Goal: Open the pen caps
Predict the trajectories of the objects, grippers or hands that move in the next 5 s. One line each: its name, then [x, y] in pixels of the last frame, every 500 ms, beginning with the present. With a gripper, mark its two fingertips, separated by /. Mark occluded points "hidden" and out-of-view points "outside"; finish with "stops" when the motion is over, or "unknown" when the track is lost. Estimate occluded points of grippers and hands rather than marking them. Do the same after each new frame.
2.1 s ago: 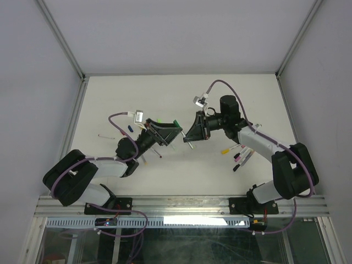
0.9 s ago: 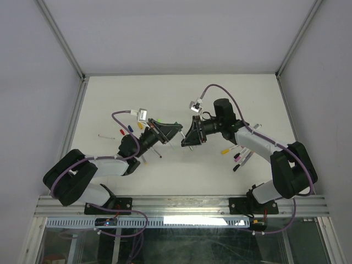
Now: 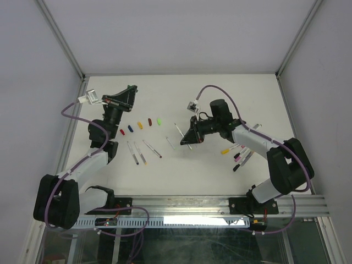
dark green pen cap: [132, 88] [138, 118] [139, 122] [141, 124] [147, 124] [155, 122] [162, 120] hidden hidden [167, 121] [167, 121]
robot's left gripper: [134, 86]/[135, 85] [140, 117]/[140, 116] [141, 122]/[142, 121] [143, 123]/[143, 123] [148, 127]/[148, 127] [157, 126]/[157, 125] [163, 120]/[164, 120] [166, 118]/[167, 118] [164, 121]/[166, 120] [164, 121]/[166, 120] [164, 116]/[168, 115]
robot's right gripper: [181, 142]/[181, 142] [181, 142]/[182, 141] [181, 143]/[184, 142] [180, 144]/[183, 143] [179, 144]/[183, 143] [180, 144]/[183, 142] [181, 143]/[185, 141] [182, 142]/[186, 141] [183, 141]/[187, 139] [183, 140]/[187, 139] [185, 135]/[190, 132]

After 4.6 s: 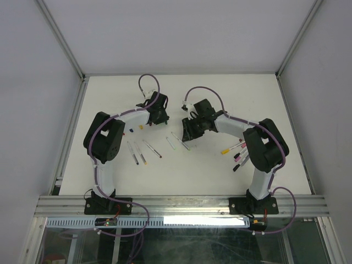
yellow pen cap: [225, 151] [225, 151] [225, 151] [225, 151] [225, 151] [226, 153] [219, 150] [210, 148] [202, 148] [194, 155] [182, 167]
white pen with yellow tip: [236, 146] [236, 146] [236, 146] [236, 146] [236, 146] [236, 146] [230, 145] [222, 145] [214, 146] [206, 152] [192, 160]
robot's left gripper: [164, 121]/[167, 120] [164, 114]/[168, 113] [146, 124]/[162, 124] [144, 129]/[158, 131] [145, 130]/[158, 133] [145, 131]/[158, 134] [144, 131]/[158, 134] [143, 132]/[157, 134] [150, 136]/[161, 139] [163, 141]/[171, 144] [170, 138]/[179, 137]
robot's right gripper: [183, 140]/[187, 139] [187, 133]/[191, 129] [207, 140]/[209, 124] [230, 147]/[227, 135] [235, 148]/[233, 142] [235, 150]/[233, 146] [232, 147]/[231, 145] [214, 148]/[212, 146] [210, 147]/[210, 147] [206, 151]/[206, 150] [200, 148]/[200, 148]

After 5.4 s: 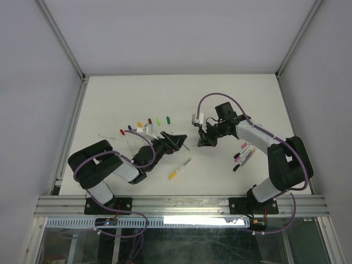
yellow pen cap: [173, 175] [167, 201] [169, 200] [172, 200] [173, 199] [180, 185] [188, 174] [192, 170] [208, 167] [223, 157] [225, 156]
white pen with yellow tip: [183, 166] [165, 188] [163, 191] [161, 193] [160, 194] [168, 179] [176, 167] [180, 166] [195, 167] [210, 158] [212, 157]
robot's left gripper: [177, 138]/[186, 135] [163, 131]/[173, 128] [144, 139]/[159, 136] [125, 142]/[140, 136] [116, 146]/[132, 137] [115, 146]/[130, 138] [116, 146]/[131, 137] [119, 144]/[134, 136] [121, 142]/[136, 135] [137, 140]/[151, 138] [172, 147]/[183, 158]
robot's right gripper: [198, 145]/[198, 145] [192, 168]/[188, 157] [176, 195]/[167, 185] [156, 198]/[153, 184] [154, 195]/[154, 185] [157, 177]/[157, 177] [170, 166]/[170, 164] [176, 168]/[176, 165] [191, 168]/[191, 168] [211, 160]/[210, 154] [215, 141]/[216, 134]

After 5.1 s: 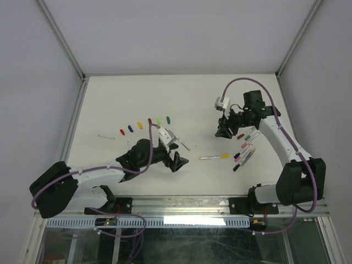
yellow pen cap: [224, 156] [224, 156] [225, 156] [223, 157] [214, 156] [204, 155] [200, 158] [197, 160] [197, 162] stops
white pen with yellow tip: [212, 157] [212, 157] [212, 157] [211, 158] [202, 159] [193, 160] [188, 163] [186, 165] [186, 167] stops
robot's left gripper: [178, 147]/[188, 160] [204, 146]/[207, 164] [211, 153]/[212, 167] [212, 160]/[212, 161] [200, 160]/[200, 161] [192, 162]/[193, 163] [188, 164]/[189, 164] [186, 166]/[186, 166] [186, 167]/[187, 168] [186, 169]/[186, 169] [184, 167]/[186, 171]
robot's right gripper: [215, 135]/[218, 129] [216, 126]/[219, 121] [220, 124]/[223, 120] [222, 123]/[224, 119] [220, 128]/[222, 124] [205, 147]/[206, 140] [206, 160]/[205, 150] [205, 169]/[200, 158] [202, 169]/[198, 159] [198, 166]/[196, 161] [197, 164]/[197, 162]

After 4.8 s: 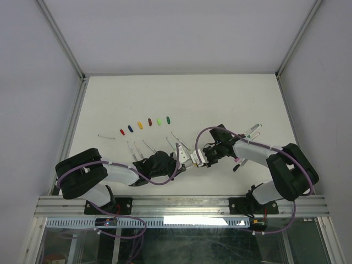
yellow pen cap: [197, 163] hidden [199, 163] [196, 158] [183, 135] [190, 124] [194, 123] [195, 121] [195, 119] [193, 130] [193, 133]
white pen with yellow tip: [185, 168] [185, 170] [187, 169] [184, 165] [178, 147] [187, 137] [192, 136] [194, 135] [196, 133] [198, 141] [198, 144]
robot's left gripper: [186, 169]/[186, 169] [183, 167]/[187, 175] [187, 170]/[188, 174] [186, 168]/[186, 170] [182, 151]/[183, 152] [189, 139]/[190, 139] [195, 138]/[197, 139] [197, 136]/[198, 136] [189, 141]/[201, 148] [174, 124]/[184, 136] [189, 131]/[196, 138]
robot's right gripper: [198, 164]/[197, 162] [199, 164]/[198, 161] [199, 162]/[198, 160] [202, 164]/[198, 155] [196, 142]/[197, 130] [193, 138]/[194, 130] [192, 132]/[194, 126] [189, 132]/[190, 131] [192, 131]/[192, 131] [194, 140]/[194, 140] [194, 144]/[194, 143]

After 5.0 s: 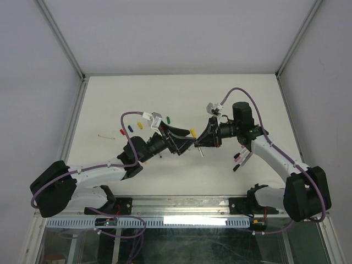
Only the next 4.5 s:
yellow pen cap: [193, 133] [193, 134] [193, 132] [190, 127] [158, 93] [149, 101] hidden hidden hidden hidden
white pen with yellow tip: [198, 145] [199, 146] [199, 144] [196, 139] [194, 138] [194, 136] [191, 137] [188, 140] [186, 142] [184, 143]
robot's left gripper: [189, 131]/[196, 138] [195, 134]/[197, 136] [196, 135]/[197, 135] [194, 128]/[195, 129] [151, 80]/[152, 80] [155, 104]/[156, 104] [154, 120]/[155, 120] [156, 123]/[157, 122] [174, 117]/[175, 116] [177, 117]/[178, 117]
robot's right gripper: [194, 144]/[194, 144] [194, 145]/[194, 145] [194, 146]/[194, 145] [192, 145]/[192, 145] [189, 149]/[189, 149] [193, 139]/[194, 139] [190, 139]/[191, 139] [189, 141]/[191, 140] [193, 137]/[195, 137] [198, 134]/[200, 134]

